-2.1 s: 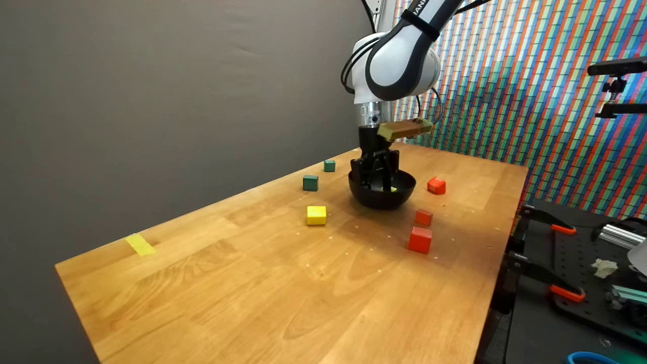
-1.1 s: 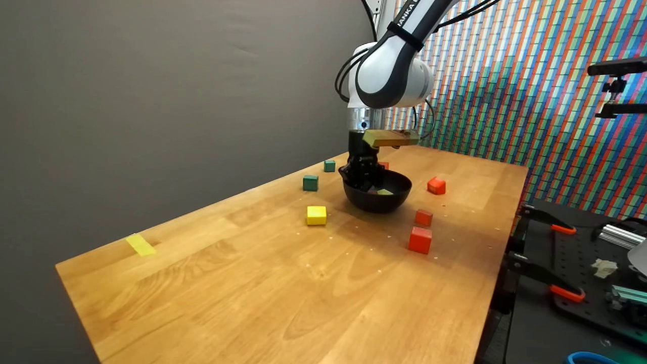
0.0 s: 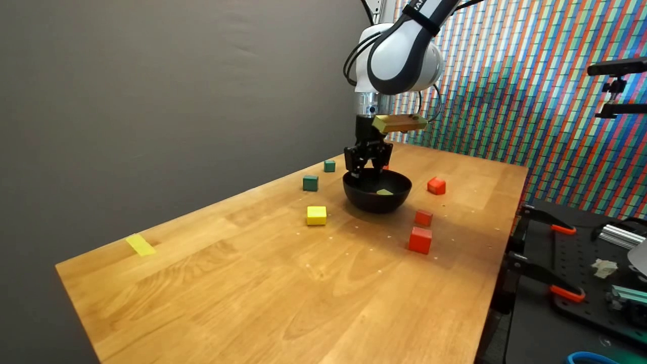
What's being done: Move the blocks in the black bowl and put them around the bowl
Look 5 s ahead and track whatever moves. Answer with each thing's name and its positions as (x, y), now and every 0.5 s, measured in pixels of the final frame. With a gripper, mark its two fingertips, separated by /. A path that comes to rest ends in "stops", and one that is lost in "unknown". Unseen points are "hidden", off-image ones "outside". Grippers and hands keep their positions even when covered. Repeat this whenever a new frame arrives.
red hexagonal block: hidden hidden hidden hidden (377, 194) (375, 193) (377, 192) (375, 187) (366, 161) (336, 150) (314, 189)
small flat yellow block: hidden hidden hidden hidden hidden hidden (369, 194) (368, 189) (360, 164) (331, 154) (310, 193)
gripper: (374, 182)/(359, 186) (379, 189)/(354, 195) (379, 195)/(356, 198) (384, 200)/(359, 203) (392, 195)/(368, 201) (390, 189)/(366, 196) (387, 190)/(365, 199) (382, 193)/(365, 199) (370, 163)/(354, 169) (336, 146)/(322, 153) (310, 191)/(298, 202)

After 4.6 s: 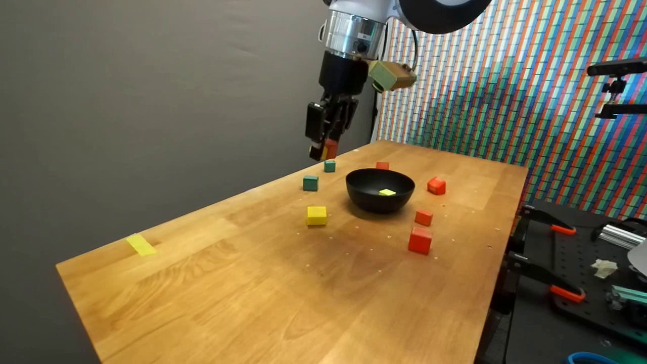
red hexagonal block: (330, 149) (311, 199) (296, 226) (283, 238) (272, 242) stops
small flat yellow block: (325, 153) (306, 204) (291, 232) (288, 247) (301, 257) stops
pale yellow block: (386, 194) (386, 194) (386, 194) (386, 194) (386, 194) (386, 194) (386, 194) (386, 194) (388, 193) (389, 179) (390, 166)
gripper: (329, 151)/(315, 159) (308, 201)/(296, 213) (296, 229)/(283, 242) (291, 223)/(272, 242) (304, 185)/(285, 204) (370, 166)/(352, 182) (394, 169)/(373, 179) (396, 185)/(376, 198) (390, 197)/(376, 207) (387, 196)/(373, 204) (381, 184)/(369, 193)

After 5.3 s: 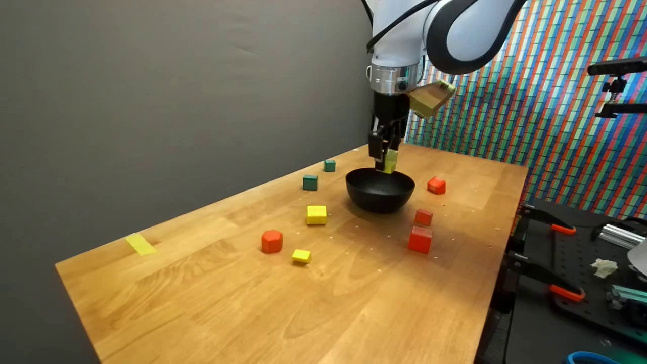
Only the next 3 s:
pale yellow block: (391, 157) (435, 144) (452, 162) (443, 169) (430, 174) stops
small yellow block: (387, 167) (431, 153) (446, 168) (434, 173) (419, 177) stops
gripper: (391, 158)/(380, 169) (436, 145)/(423, 156) (459, 165)/(441, 170) (445, 178)/(425, 177) (434, 177)/(413, 174) (441, 166)/(414, 165) (443, 144)/(416, 146)

